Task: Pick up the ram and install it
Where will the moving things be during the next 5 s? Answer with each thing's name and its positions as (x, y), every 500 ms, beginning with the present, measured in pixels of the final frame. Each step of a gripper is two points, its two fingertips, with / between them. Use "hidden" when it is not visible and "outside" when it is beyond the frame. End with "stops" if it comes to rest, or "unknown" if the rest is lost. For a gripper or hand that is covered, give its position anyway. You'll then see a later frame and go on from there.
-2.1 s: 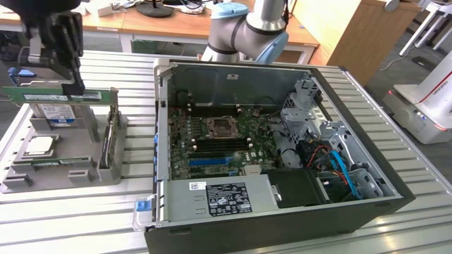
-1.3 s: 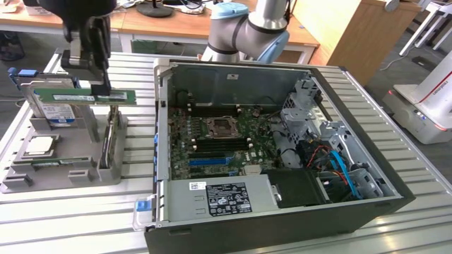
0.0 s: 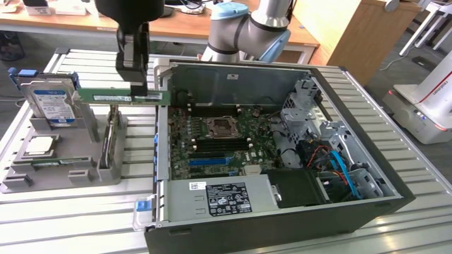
green RAM stick: (125, 97) (139, 97) (152, 97) (163, 97) (175, 97) (187, 97) (200, 98) (212, 98) (222, 98) (233, 98) (244, 99)
black robot gripper: (139, 97)/(140, 94) (153, 97)/(154, 94) (166, 97)/(166, 94) (178, 97)/(178, 94) (190, 97)/(190, 95) (202, 97)/(202, 95) (215, 97)/(215, 95) (227, 98)/(227, 95) (239, 98)/(239, 95) (249, 98)/(249, 95) (259, 98)/(259, 95)

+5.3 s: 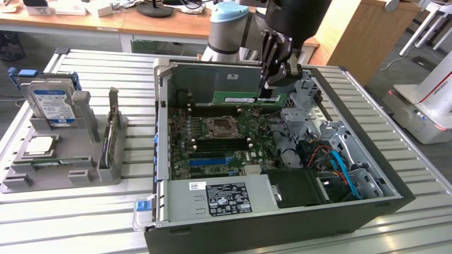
green RAM stick: (250, 99) (249, 97) (248, 95) (246, 91) (244, 87) (242, 85) (242, 86) (241, 88) (240, 89) (240, 90) (239, 93)
black robot gripper: (266, 98)/(265, 95) (265, 97)/(264, 94) (263, 94)/(262, 91) (261, 90)/(260, 87) (259, 87)/(258, 84) (257, 84)/(256, 81) (256, 85)/(256, 83) (255, 87)/(255, 84) (255, 88)/(254, 85) (254, 90)/(253, 87) (253, 92)/(253, 89)

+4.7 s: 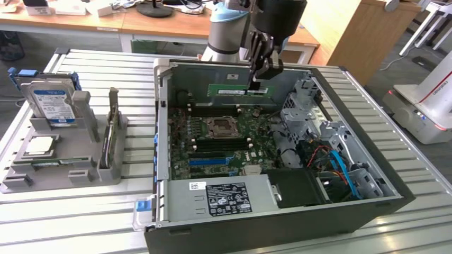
green RAM stick: (239, 91) (239, 94) (239, 95) (239, 96) (239, 96) (238, 97) (237, 100) (236, 102) (236, 105) (235, 107) (234, 110)
black robot gripper: (254, 90)/(253, 87) (253, 93)/(252, 91) (253, 95)/(252, 93) (252, 96)/(252, 93) (252, 96)/(251, 93) (252, 97)/(251, 94) (251, 99)/(250, 96) (249, 102)/(248, 99) (248, 105)/(248, 102) (247, 107)/(247, 105) (246, 110)/(246, 107)

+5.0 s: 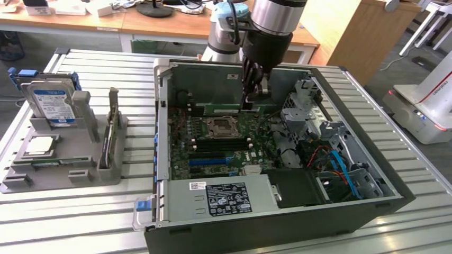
green RAM stick: (234, 110) (233, 112) (232, 114) (232, 117) (231, 119) (230, 122) (229, 124) (229, 126) (228, 128) (228, 131) (227, 132)
black robot gripper: (246, 110)/(246, 107) (245, 113)/(245, 110) (245, 115)/(244, 112) (244, 117)/(243, 114) (243, 120)/(243, 117) (242, 122)/(242, 119) (242, 124)/(241, 122) (241, 126)/(240, 124) (240, 129)/(239, 126) (239, 131)/(238, 128) (238, 132)/(237, 129)

